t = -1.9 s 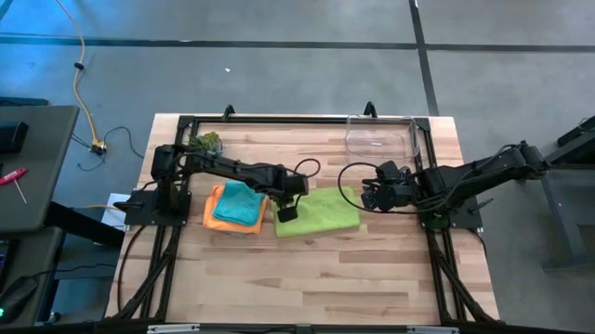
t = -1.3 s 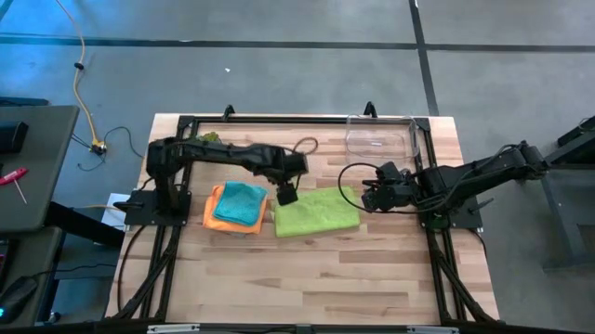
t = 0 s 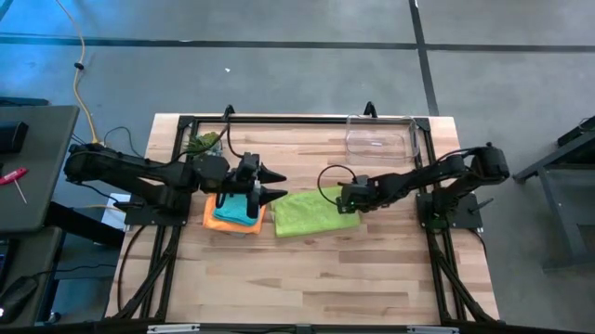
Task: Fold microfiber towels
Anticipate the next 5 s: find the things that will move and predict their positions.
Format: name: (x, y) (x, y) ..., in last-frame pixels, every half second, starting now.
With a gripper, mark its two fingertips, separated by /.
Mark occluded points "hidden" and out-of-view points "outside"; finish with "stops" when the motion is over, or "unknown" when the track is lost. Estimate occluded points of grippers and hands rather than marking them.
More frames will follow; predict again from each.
green microfiber towel: (316, 212) (319, 211) (328, 210) (346, 207) (348, 206) (335, 208) (327, 210) stops
robot's left gripper: (287, 179)/(288, 192) (287, 179)/(288, 192) (287, 179)/(288, 192) (287, 178)/(288, 191) (286, 173)/(288, 186) (286, 173)/(288, 186) (286, 174)/(288, 186) (286, 175)/(288, 188) (273, 169)/(274, 182) (267, 180)/(265, 194) (267, 178)/(264, 193)
robot's right gripper: (349, 210)/(359, 209) (356, 208)/(359, 208) (369, 207)/(369, 207) (390, 204)/(390, 204) (366, 197)/(366, 197) (332, 207)/(332, 207) (315, 213)/(315, 213) (306, 219)/(313, 216) (324, 210)/(335, 203) (340, 216)/(351, 213) (336, 214)/(347, 213)

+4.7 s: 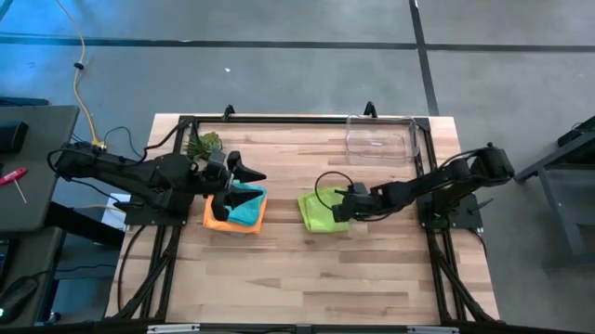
green microfiber towel: (324, 210) (324, 210) (323, 208) (311, 199) (278, 193) (229, 187) (224, 194) (231, 198) (235, 197) stops
robot's left gripper: (266, 178)/(263, 193) (267, 177)/(264, 191) (264, 171)/(262, 186) (227, 139)/(223, 154) (214, 133)/(207, 145) (196, 123)/(185, 135) (194, 127)/(181, 138) (195, 127)/(182, 139) (196, 128)/(183, 139) (201, 134)/(190, 147) (237, 160)/(235, 173)
robot's right gripper: (336, 216)/(348, 215) (332, 216)/(343, 215) (339, 211)/(340, 211) (316, 199)/(316, 199) (282, 192)/(282, 192) (230, 187)/(230, 187) (234, 205)/(234, 205) (249, 203)/(250, 203) (246, 202)/(257, 200) (299, 203)/(311, 193) (325, 216)/(336, 211)

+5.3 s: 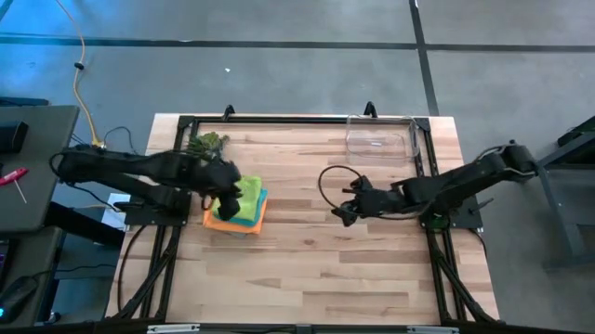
green microfiber towel: (236, 197) (236, 197) (237, 199) (267, 206) (297, 213) (309, 217) stops
teal microfiber towel: (240, 203) (240, 203) (241, 204) (271, 213) (301, 221) (313, 225) stops
orange microfiber towel: (234, 210) (234, 210) (235, 210) (265, 219) (294, 227) (306, 231) stops
gray microfiber towel: (234, 216) (234, 216) (234, 216) (264, 225) (293, 234) (305, 238) stops
robot's left gripper: (242, 190)/(244, 195) (238, 198)/(238, 198) (234, 206)/(234, 206) (240, 208)/(240, 208) (290, 222)/(290, 222) (308, 224)/(308, 224) stops
robot's right gripper: (331, 212)/(340, 207) (335, 196)/(336, 196) (342, 185)/(342, 185) (344, 186)/(344, 186) (350, 180)/(350, 180) (359, 187)/(362, 186) (355, 225)/(366, 226) (353, 217)/(362, 220) (353, 225)/(364, 226) (347, 217)/(358, 218) (337, 223)/(351, 229)

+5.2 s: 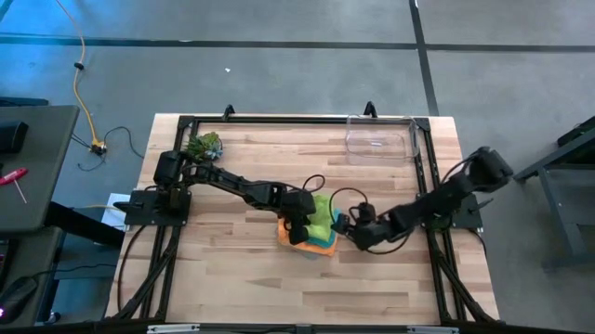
robot's right gripper: (332, 227)/(348, 234) (316, 225)/(328, 234) (323, 226)/(336, 234) (311, 228)/(325, 238) (303, 228)/(317, 232) (303, 224)/(317, 227) (303, 223)/(317, 228) (303, 223)/(316, 231) (309, 222)/(323, 232) (311, 219)/(322, 226) (318, 220)/(319, 221)

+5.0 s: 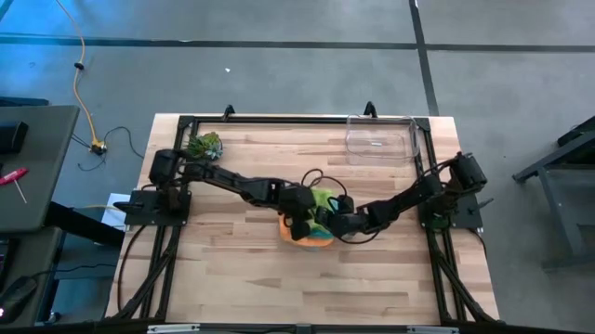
green microfiber towel: (312, 209) (323, 200) (345, 167) (367, 134) (380, 116) (378, 121) (376, 127) stops
teal microfiber towel: (316, 219) (326, 212) (349, 178) (372, 144) (385, 126) (383, 130) (381, 133) stops
orange microfiber towel: (309, 225) (320, 220) (344, 187) (368, 154) (382, 135) (380, 138) stops
gray microfiber towel: (309, 232) (320, 225) hidden hidden hidden hidden hidden hidden hidden hidden hidden
robot's left gripper: (311, 218)/(311, 218) (294, 186)/(294, 186) (269, 178)/(269, 178) (268, 174)/(268, 174) (270, 172)/(270, 172) (270, 169)/(270, 169) stops
robot's right gripper: (318, 220)/(319, 221) (328, 210)/(329, 210) (337, 179)/(338, 180) (390, 127)/(391, 127) (376, 120)/(377, 120) (382, 133)/(383, 133) (380, 139)/(381, 139) (382, 140)/(384, 141) (383, 137)/(392, 139) (387, 124)/(397, 127) (384, 125)/(385, 126)

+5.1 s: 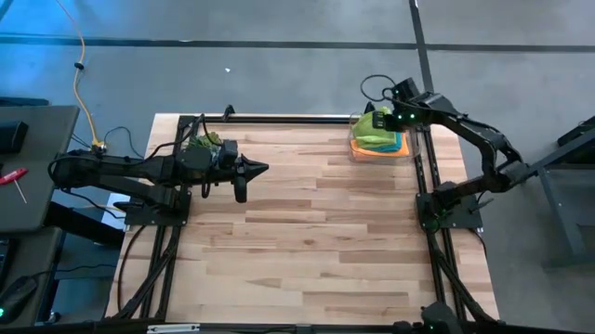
robot's left gripper: (269, 167)/(269, 167) (269, 167)/(269, 167) (269, 168)/(269, 168) (269, 170)/(269, 170) (255, 168)/(255, 168) (250, 171)/(250, 171) (249, 170)/(249, 170) (238, 177)/(238, 177) (233, 182)/(233, 182) (234, 192)/(234, 192) (235, 197)/(235, 197)
robot's right gripper: (383, 129)/(384, 129) (394, 146)/(394, 146) (396, 145)/(396, 145) (382, 132)/(382, 132) (352, 153)/(352, 153) (350, 178)/(350, 178) (351, 185)/(351, 185) (351, 187)/(351, 187) (351, 186)/(351, 186) (354, 176)/(354, 176) (362, 184)/(362, 184)

